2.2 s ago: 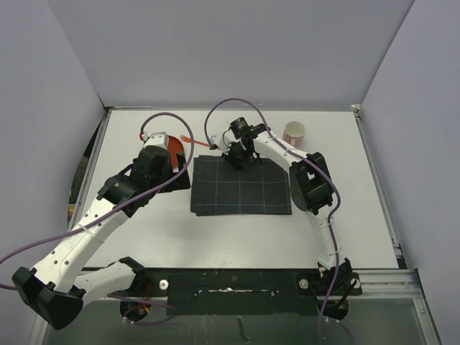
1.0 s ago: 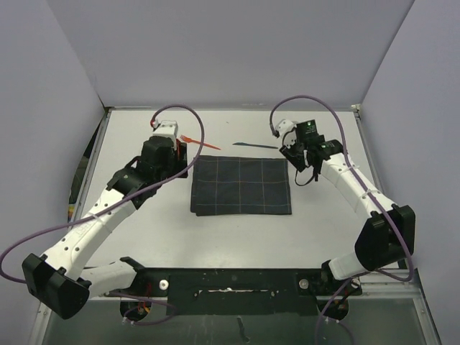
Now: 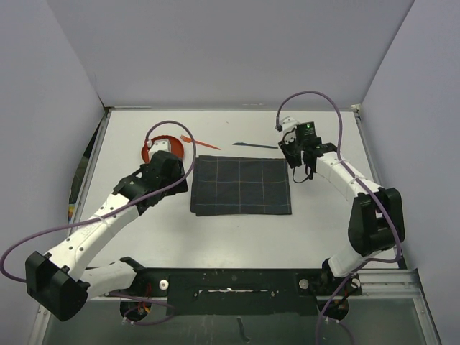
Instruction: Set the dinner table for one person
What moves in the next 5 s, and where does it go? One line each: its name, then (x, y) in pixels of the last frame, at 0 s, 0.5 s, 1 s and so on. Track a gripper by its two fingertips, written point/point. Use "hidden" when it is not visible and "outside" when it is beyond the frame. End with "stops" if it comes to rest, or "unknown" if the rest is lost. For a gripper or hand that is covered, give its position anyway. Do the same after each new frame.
robot's left gripper: (164, 186)/(182, 183) (167, 188)/(184, 185) (170, 188)/(187, 186) (177, 191)/(194, 190) (180, 188)/(197, 187) (164, 178)/(182, 175) (137, 184)/(148, 173) (144, 162)/(154, 152) (145, 165)/(155, 155) (146, 165)/(154, 157) (150, 162)/(150, 162)
robot's right gripper: (289, 161)/(295, 158) (289, 156)/(295, 153) (285, 144)/(292, 141) (286, 144)/(292, 141) (289, 141)/(296, 138) (271, 152)/(278, 146) (271, 155)/(277, 149) (273, 158)/(279, 151) stops

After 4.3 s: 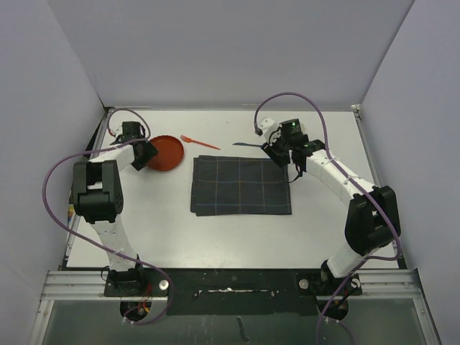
red plate: (163, 153) (163, 154) (163, 154) (181, 141) (217, 170) (240, 181) (246, 177) (243, 179) stops
robot's left gripper: (146, 164)/(154, 156) (150, 161)/(150, 161) (149, 169)/(149, 169) (159, 152)/(159, 152) (203, 183)/(203, 183) (219, 181)/(219, 181) (226, 177)/(226, 177) (222, 180)/(222, 180) (220, 180)/(220, 180) (220, 182)/(220, 182) (221, 186)/(221, 186)
robot's right gripper: (275, 159)/(281, 153) (276, 159)/(282, 153) (276, 160)/(282, 154) (283, 160)/(290, 154) (304, 156)/(312, 152) (305, 159)/(312, 154) stops

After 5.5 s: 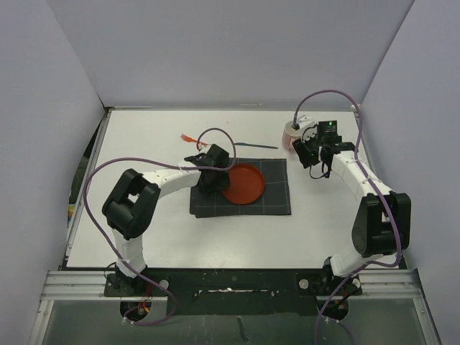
robot's left gripper: (211, 190)/(226, 186) (202, 182)/(225, 179) (176, 190)/(200, 185) (175, 171)/(192, 165) (194, 158)/(198, 155) (167, 171)/(184, 165) (161, 180)/(174, 175) (188, 150)/(188, 150) (149, 165)/(159, 159) (144, 182)/(154, 175) (142, 189)/(153, 183)
robot's right gripper: (301, 162)/(308, 157) (275, 175)/(275, 175) (271, 175)/(271, 175) (274, 162)/(274, 162) (279, 171)/(279, 171) (275, 123)/(276, 123) (250, 162)/(252, 158) (254, 159)/(259, 150) (218, 141)/(224, 128) (198, 152)/(208, 134) (198, 156)/(208, 140)

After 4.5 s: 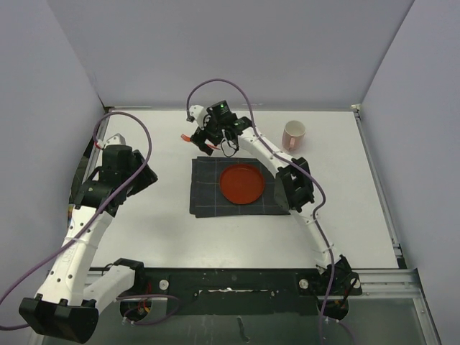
robot's left gripper: (144, 181)/(154, 175) (142, 189)/(153, 182) (144, 192)/(155, 185) (145, 196)/(156, 190) (167, 166)/(176, 160) (187, 141)/(190, 135) (211, 135)/(214, 127) (192, 144)/(195, 137) (198, 148)/(200, 141) (196, 153)/(199, 147) (198, 146)/(200, 140)
robot's right gripper: (199, 150)/(209, 131) (198, 157)/(208, 140) (198, 152)/(208, 136) (198, 152)/(207, 138) (215, 154)/(222, 139) (229, 138)/(238, 119) (270, 146)/(284, 128) (281, 156)/(296, 138) (283, 156)/(298, 139) (284, 159)/(300, 141) (283, 163)/(298, 146)

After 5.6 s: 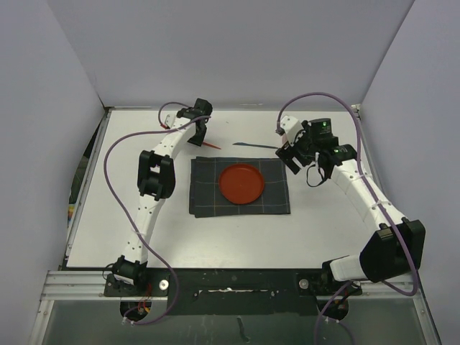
orange fork: (200, 142) (200, 142) (198, 143) (192, 148) (180, 148) (166, 135) (188, 166) (199, 197) (208, 187) (209, 186) (205, 187)
robot's left gripper: (198, 143)/(200, 139) (198, 143)/(199, 140) (195, 145)/(196, 143) (189, 148)/(189, 148) (175, 151)/(175, 151) (163, 132)/(163, 132) (186, 158)/(186, 158) (202, 194)/(202, 194) (212, 178)/(212, 178) (209, 182)/(209, 182) (206, 184)/(206, 184)
robot's right gripper: (287, 163)/(302, 146) (292, 161)/(306, 145) (297, 160)/(311, 146) (296, 161)/(310, 147) (296, 161)/(310, 147) (294, 163)/(307, 148) (290, 166)/(303, 151) stops

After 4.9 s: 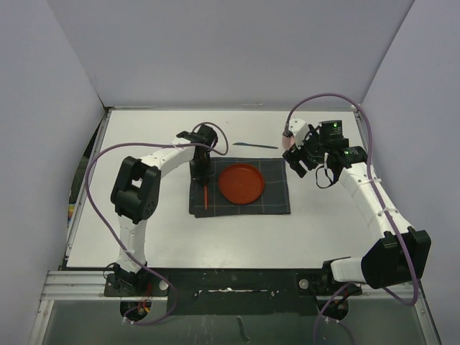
robot's left gripper: (206, 184)/(206, 184) (204, 185)/(207, 184) (198, 183)/(203, 183) (169, 161)/(177, 159) (166, 181)/(174, 179) (167, 179)/(175, 177) (169, 180)/(177, 178) (172, 181)/(179, 179) (175, 183)/(183, 180) (179, 182)/(187, 180) (181, 182)/(188, 179)
robot's right gripper: (290, 167)/(303, 152) (290, 167)/(303, 152) (289, 166)/(301, 151) (262, 140)/(271, 125) (266, 144)/(276, 132) (253, 142)/(262, 130) (253, 151)/(261, 139) (252, 152)/(259, 142) (252, 149)/(258, 137) (253, 151)/(255, 147) (254, 151)/(254, 150)

